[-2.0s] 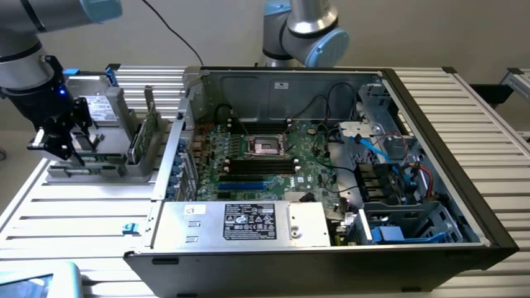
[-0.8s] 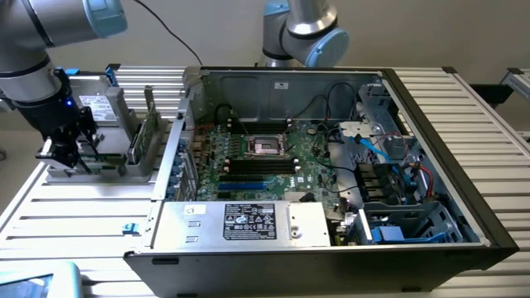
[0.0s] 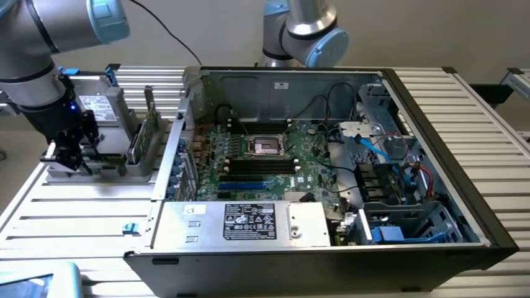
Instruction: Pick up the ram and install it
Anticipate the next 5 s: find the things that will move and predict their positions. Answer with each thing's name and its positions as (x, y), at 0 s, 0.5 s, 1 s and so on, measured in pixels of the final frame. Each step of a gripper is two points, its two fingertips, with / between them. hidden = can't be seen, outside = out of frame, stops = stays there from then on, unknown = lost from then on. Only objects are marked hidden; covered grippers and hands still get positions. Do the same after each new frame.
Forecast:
green RAM stick: (83, 171) (83, 171) (83, 171) (83, 171) (82, 169) (80, 164) (77, 158) (73, 151) (68, 144) (62, 136) (59, 128)
gripper: (95, 160)/(86, 174) (96, 160)/(87, 174) (96, 161)/(88, 175) (96, 164)/(89, 174) (92, 166)/(91, 168) (89, 162)/(88, 163) (84, 156)/(84, 157) (80, 149)/(79, 150) (75, 142)/(74, 143) (69, 134)/(69, 135) (63, 124)/(62, 125)

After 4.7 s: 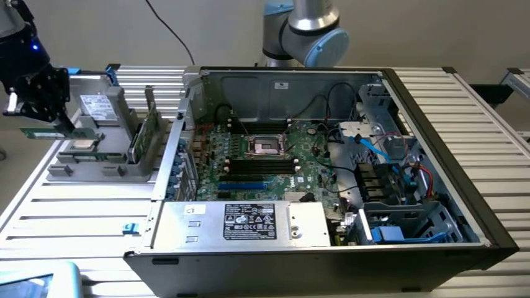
green RAM stick: (60, 133) (58, 124) (56, 114) (54, 105) (62, 98) (72, 92) (82, 86) (94, 82) (109, 81) (124, 80) (138, 79)
gripper: (67, 130)/(66, 131) (61, 120)/(60, 122) (59, 110)/(58, 111) (62, 100)/(61, 101) (68, 91)/(67, 92) (78, 83)/(77, 84) (91, 78)/(90, 79) (105, 76)/(104, 77) (119, 75)/(119, 76) (134, 75)/(134, 76) (149, 75)/(149, 76)

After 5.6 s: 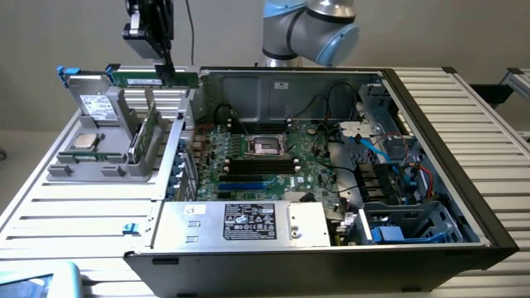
green RAM stick: (156, 79) (171, 79) (186, 80) (201, 82) (216, 84) (230, 86) (243, 88) (254, 91) (256, 95) (258, 97) (260, 99)
gripper: (167, 74)/(167, 75) (182, 75)/(182, 76) (197, 75)/(197, 76) (212, 76)/(212, 77) (227, 78)/(227, 79) (241, 81)/(241, 82) (255, 83)/(254, 84) (266, 86)/(265, 87) (268, 89)/(268, 90) (269, 93)/(269, 94) (270, 94)/(270, 95)

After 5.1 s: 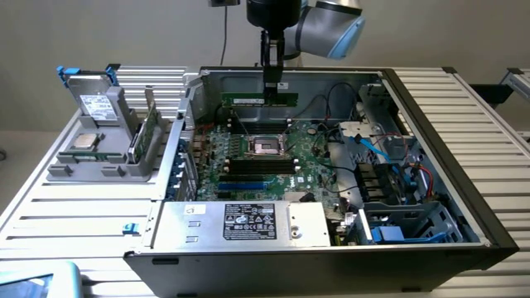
green RAM stick: (260, 99) (260, 99) (260, 100) (260, 102) (259, 104) (259, 106) (259, 109) (259, 113) (260, 118) (262, 122) (262, 125)
gripper: (270, 94)/(270, 95) (270, 94)/(270, 95) (270, 94)/(270, 95) (270, 97)/(270, 98) (269, 100)/(269, 101) (269, 100)/(269, 101) (270, 105)/(270, 106) (270, 109)/(270, 110) (270, 113)/(270, 114) (272, 118)/(272, 119) (273, 124)/(273, 125)

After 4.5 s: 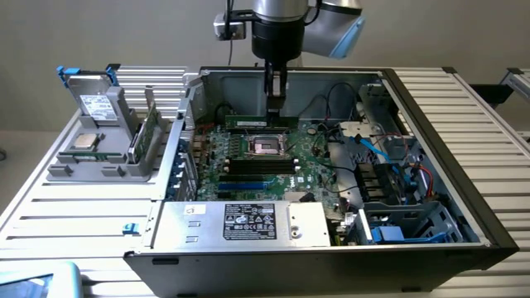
green RAM stick: (262, 122) (262, 125) (262, 128) (262, 132) (262, 135) (262, 139) (262, 144) (262, 148) (263, 151) stops
gripper: (272, 118)/(272, 119) (273, 124)/(273, 125) (272, 129)/(272, 130) (272, 131)/(272, 132) (272, 131)/(272, 132) (272, 134)/(272, 135) (272, 138)/(272, 139) (272, 143)/(272, 144) (272, 147)/(272, 148) stops

